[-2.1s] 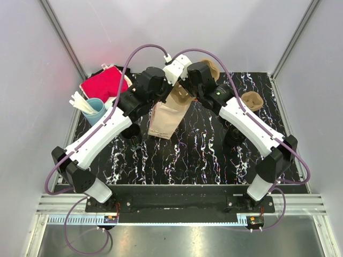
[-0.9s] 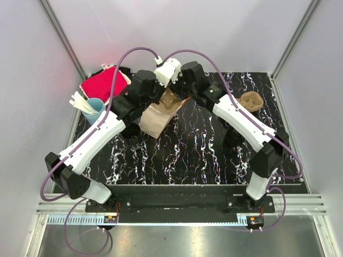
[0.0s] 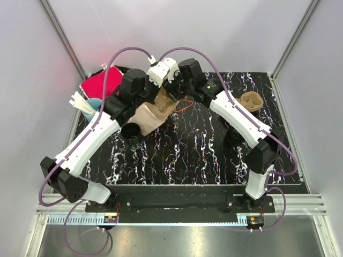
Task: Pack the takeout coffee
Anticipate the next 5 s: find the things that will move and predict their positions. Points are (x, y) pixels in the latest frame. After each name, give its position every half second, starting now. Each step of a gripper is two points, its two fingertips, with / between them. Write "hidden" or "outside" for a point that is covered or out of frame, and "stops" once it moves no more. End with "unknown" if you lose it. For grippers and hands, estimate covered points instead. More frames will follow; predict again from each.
printed paper bag with orange handles: (154, 110) (135, 98) (139, 97) (160, 105) (176, 119) (178, 122) stops
brown pulp cup carrier: (171, 94) (178, 87) (181, 78) (191, 69) (196, 80) (187, 96) (181, 99) (180, 99) (180, 97) (181, 95) (182, 93)
robot's left gripper: (155, 86)/(155, 87) (121, 75)/(122, 76) (132, 70)/(132, 70) (158, 77)/(158, 77) (171, 82)/(171, 82) (172, 89)/(172, 89) (169, 87)/(169, 87) stops
robot's right gripper: (169, 93)/(174, 87) (178, 85)/(184, 80) (182, 75)/(188, 71) (195, 63)/(202, 57) (196, 79)/(201, 73) (187, 101)/(191, 96) (182, 99)/(186, 96) (178, 100)/(182, 98) (180, 98)/(185, 96) (182, 94)/(186, 94) (181, 94)/(185, 94)

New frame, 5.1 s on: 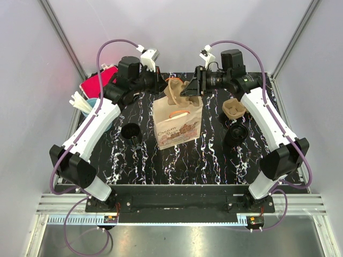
printed paper bag with orange handles: (177, 122) (177, 122) (181, 121) (183, 120) (183, 120) (184, 119) (184, 117) (184, 116) (181, 115) (179, 115) (177, 115)
brown pulp cup carrier: (182, 93) (183, 92) (183, 99) (183, 105) (183, 108) (184, 110) (185, 111) (186, 111) (182, 111) (181, 114) (180, 116)
robot's right gripper: (181, 94)/(185, 94) (183, 93)/(187, 93) (181, 100)/(186, 99) (181, 105)/(187, 104) (181, 108)/(187, 106) (183, 111)/(189, 107) (184, 111)/(191, 107) (185, 110)/(192, 106) (183, 109)/(190, 105) (181, 110)/(190, 105) (177, 91)/(190, 82)

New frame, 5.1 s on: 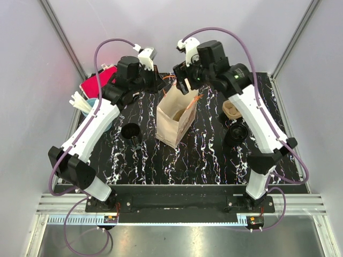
printed paper bag with orange handles: (176, 115) (175, 113) (174, 112) (173, 112) (173, 112) (173, 112) (177, 115) (182, 118) (185, 123) (183, 129) (183, 127)
robot's left gripper: (166, 84)/(166, 84) (160, 82)/(165, 83) (152, 79)/(164, 81) (149, 77)/(165, 81) (149, 79)/(164, 84) (153, 80)/(162, 83) (161, 70)/(161, 70) (163, 82)/(163, 82) (166, 82)/(166, 82) stops
robot's right gripper: (178, 86)/(191, 76) (178, 92)/(193, 79) (179, 104)/(192, 90) (183, 105)/(195, 88) (191, 110)/(201, 91) (187, 102)/(196, 84) (189, 86)/(189, 86) (195, 94)/(195, 94) (199, 79)/(199, 79) (196, 86)/(196, 86) (196, 87)/(196, 87)

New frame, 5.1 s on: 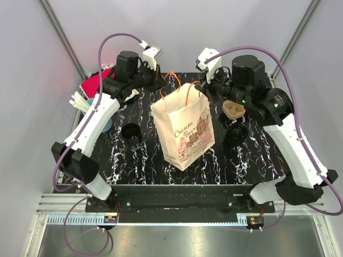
printed paper bag with orange handles: (183, 126) (207, 136) (184, 139) (192, 132) (180, 125) stops
robot's left gripper: (167, 84)/(167, 84) (173, 94)/(173, 94) (171, 94)/(171, 94) (171, 84)/(171, 84) (172, 80)/(172, 80) (165, 82)/(177, 90) (156, 72)/(172, 84) (141, 72)/(160, 84) (138, 79)/(156, 89) (142, 80)/(159, 91) (150, 85)/(165, 96)
robot's right gripper: (196, 85)/(196, 85) (198, 81)/(198, 81) (187, 109)/(187, 109) (192, 90)/(192, 90) (192, 111)/(192, 111) (189, 123)/(195, 106) (188, 114)/(198, 96) (187, 117)/(198, 100) (185, 121)/(196, 106) (185, 121)/(196, 105) (190, 102)/(204, 84)

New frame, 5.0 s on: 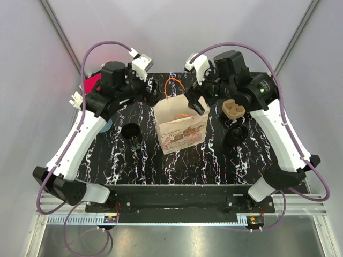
printed paper bag with orange handles: (181, 123) (181, 123) (181, 123) (183, 121) (185, 115) (188, 110) (190, 111) (189, 108) (189, 112) (193, 118) (190, 127)
brown pulp cup carrier: hidden hidden hidden hidden hidden (184, 114) (187, 116) (185, 113) (187, 115) (188, 121) hidden
robot's left gripper: (148, 84)/(164, 95) (156, 94)/(169, 106) (163, 100)/(166, 104) (167, 102)/(167, 102) (174, 95)/(174, 95) (176, 96)/(176, 96) (176, 109)/(176, 109) (173, 87)/(173, 87) (172, 107)/(172, 107) (176, 105)/(176, 105) (176, 120)/(176, 120)
robot's right gripper: (189, 105)/(202, 87) (197, 92)/(210, 76) (195, 96)/(203, 87) (199, 95)/(200, 94) (204, 83)/(221, 67) (208, 91)/(225, 75) (210, 92)/(228, 76) (210, 91)/(227, 76) (210, 91)/(228, 76) (211, 90)/(229, 75) (215, 98)/(233, 83)

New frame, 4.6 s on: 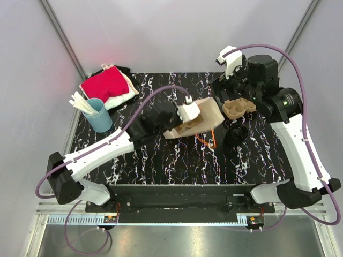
printed paper bag with orange handles: (194, 119) (191, 127) (192, 131) (193, 139) (188, 130) (178, 112) (180, 111) (181, 112) (181, 112) (183, 108) (188, 99)
brown pulp cup carrier: (188, 122) hidden (186, 129) hidden hidden hidden hidden hidden hidden hidden hidden
robot's left gripper: (177, 112)/(177, 112) (176, 119)/(176, 119) (179, 122)/(179, 122) (181, 133)/(181, 133) (182, 146)/(182, 146) (168, 101)/(168, 101) (163, 100)/(167, 104) (154, 82)/(171, 97) (178, 102)/(188, 121) (185, 113)/(187, 116) (180, 97)/(180, 97)
robot's right gripper: (212, 92)/(230, 77) (215, 100)/(233, 84) (215, 120)/(228, 101) (219, 127)/(232, 108) (222, 131)/(235, 112) (220, 126)/(233, 108) (218, 125)/(231, 107) (218, 124)/(232, 106) (226, 113)/(244, 98) (229, 112)/(248, 97) (229, 110)/(249, 96)

